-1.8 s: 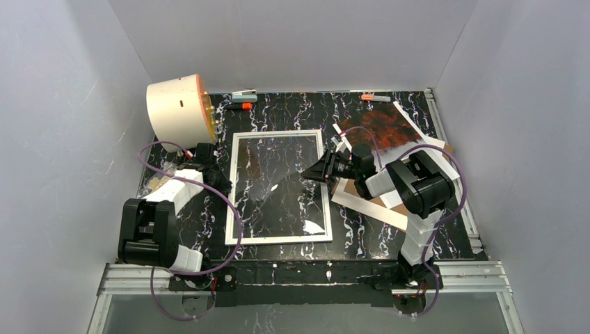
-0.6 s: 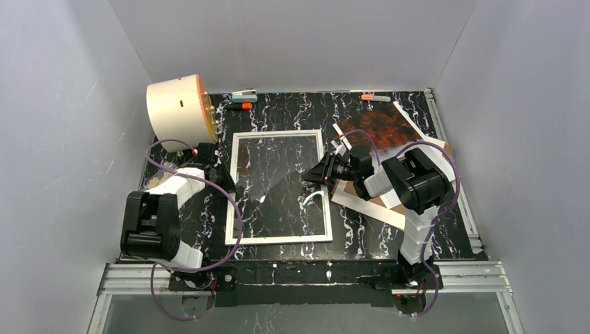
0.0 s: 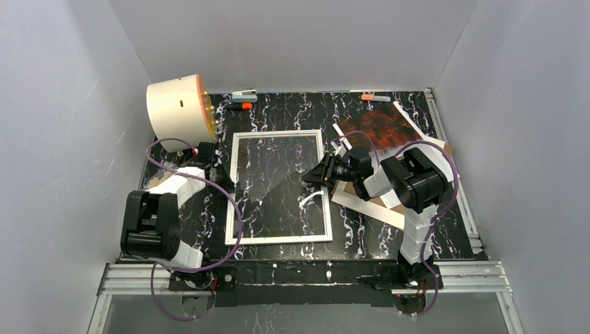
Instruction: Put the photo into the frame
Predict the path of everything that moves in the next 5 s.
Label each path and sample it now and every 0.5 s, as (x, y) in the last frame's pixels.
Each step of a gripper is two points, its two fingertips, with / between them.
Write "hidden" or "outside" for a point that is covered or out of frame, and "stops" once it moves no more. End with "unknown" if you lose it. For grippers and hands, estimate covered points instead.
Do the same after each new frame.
robot's left gripper: (229, 193)/(233, 190) (228, 193)/(232, 191) (227, 193)/(233, 190) (227, 193)/(233, 190) (227, 193)/(233, 190) (227, 194)/(236, 189) (226, 199)/(234, 195) (223, 200)/(233, 194) (217, 199)/(231, 192) (212, 190)/(228, 181) (217, 192)/(233, 183)
robot's right gripper: (302, 176)/(304, 178) (303, 171)/(311, 177) (318, 168)/(327, 173) (304, 180)/(312, 183) (306, 180)/(315, 182) (313, 204)/(322, 204) (317, 216)/(323, 215) (313, 206)/(321, 206) (314, 206)/(322, 206) (344, 156)/(356, 159) (312, 142)/(318, 144)

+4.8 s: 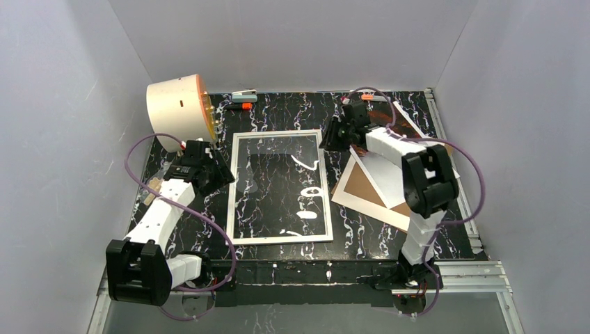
robot's left gripper: (216, 188)/(232, 180) (218, 193)/(233, 184) (218, 194)/(233, 185) (220, 195)/(230, 188) (224, 199)/(233, 193) (225, 198)/(233, 193) (224, 199)/(232, 194) (213, 186)/(226, 179) (213, 193)/(230, 185) (217, 198)/(234, 190) (218, 195)/(235, 187)
robot's right gripper: (320, 146)/(326, 148) (306, 142)/(312, 144) (302, 137)/(308, 138) (281, 136)/(286, 137) (273, 136)/(278, 137) (264, 134)/(269, 135) (262, 136)/(267, 137) (276, 128)/(284, 129) (316, 157)/(328, 158) (334, 158)/(355, 160) (352, 154)/(373, 149)

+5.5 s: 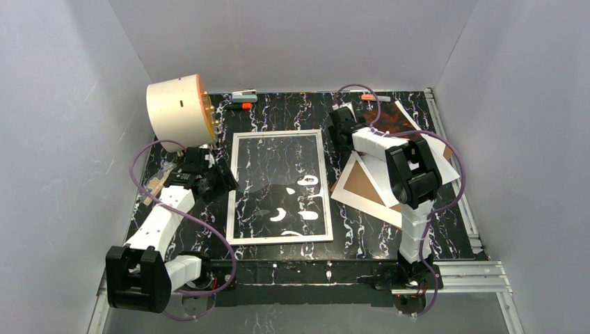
cream mat border: (390, 174) (390, 174) (390, 174) (390, 174) (390, 174) (390, 174) (389, 175) (387, 175) (381, 170) (380, 169) (372, 162)
robot's left gripper: (222, 195)/(239, 186) (235, 193)/(250, 186) (267, 190)/(281, 185) (311, 186)/(322, 183) (337, 204)/(346, 203) (325, 207)/(341, 204) (325, 201)/(341, 197) (332, 197)/(348, 193) (335, 200)/(349, 194) (338, 201)/(349, 193) (338, 208)/(349, 201)
robot's right gripper: (345, 148)/(365, 143) (338, 164)/(358, 166) (341, 182)/(360, 186) (341, 184)/(356, 189) (340, 185)/(351, 188) (341, 187)/(350, 190) (340, 189)/(349, 193) (339, 190)/(347, 195) (335, 190)/(342, 196) stops

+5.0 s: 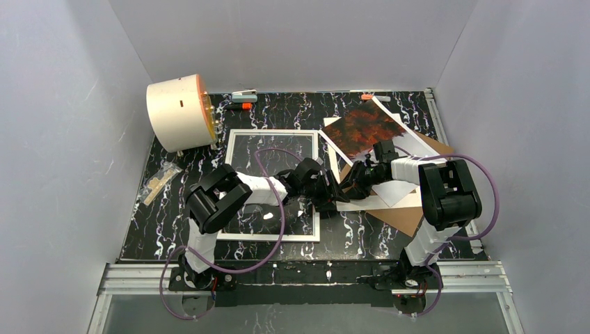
robot's left gripper: (338, 208)/(350, 201) (332, 208)/(345, 201) (333, 208)/(346, 201) (338, 208)/(351, 201) (340, 207)/(350, 199) (341, 205)/(352, 198) (345, 202)/(358, 192) (350, 197)/(358, 184) (345, 196)/(354, 187) (344, 194)/(345, 193) (335, 183)/(336, 183)
robot's right gripper: (335, 190)/(341, 197) (338, 181)/(346, 187) (353, 187)/(363, 193) (357, 197)/(366, 202) (357, 198)/(366, 204) (358, 198)/(366, 204) (357, 198)/(366, 204) (357, 198)/(365, 204) (351, 197)/(359, 204) (352, 195)/(361, 201) (364, 189)/(374, 195)

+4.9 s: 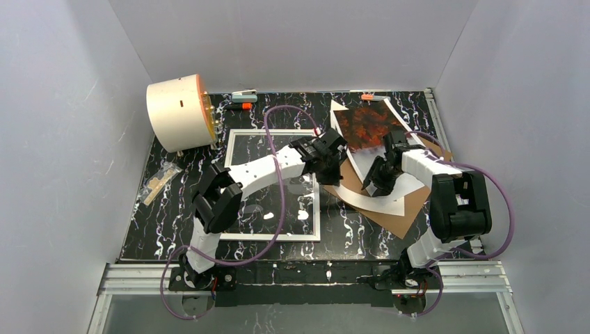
cream mat border: (367, 155) (347, 144) (327, 116) (305, 90) (301, 104) (300, 108) (300, 116) (300, 125) (297, 144) (292, 170) (295, 174)
robot's left gripper: (337, 184)/(338, 184) (318, 168)/(319, 169) (312, 147)/(314, 147) (295, 122)/(296, 122) (296, 124)/(297, 124) (282, 132)/(283, 132) (275, 146)/(277, 146) (267, 156)/(268, 156) (230, 177)/(263, 174) (207, 181)/(238, 173) (205, 189)/(232, 178)
robot's right gripper: (364, 189)/(374, 195) (370, 186)/(380, 193) (365, 165)/(378, 176) (347, 146)/(357, 163) (337, 123)/(337, 142) (336, 120)/(334, 134) (339, 114)/(335, 124) (336, 127)/(336, 128) (329, 152)/(329, 152) (318, 170)/(318, 170) (325, 165)/(325, 165)

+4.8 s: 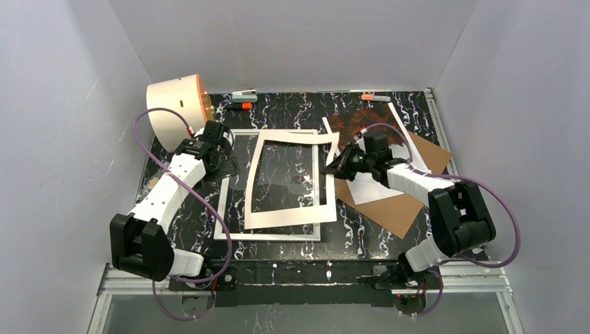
cream mat border: (291, 177) (301, 168) (300, 179) (285, 180) (281, 180) (280, 181) stops
robot's left gripper: (204, 185)/(231, 175) (210, 195)/(236, 185) (217, 202)/(241, 192) (226, 201)/(248, 191) (219, 196)/(237, 187) (214, 196)/(236, 185) (215, 195)/(237, 184) (219, 194)/(240, 182) (217, 193)/(239, 179) (217, 194)/(239, 180) (215, 188)/(237, 174)
robot's right gripper: (321, 172)/(321, 172) (327, 162)/(327, 162) (321, 170)/(321, 170) (316, 174)/(316, 174) (311, 176)/(311, 176) (311, 175)/(314, 177) (313, 178)/(313, 178) (311, 180)/(311, 180) (307, 182)/(307, 182) (303, 177)/(309, 181) (307, 175)/(324, 184)

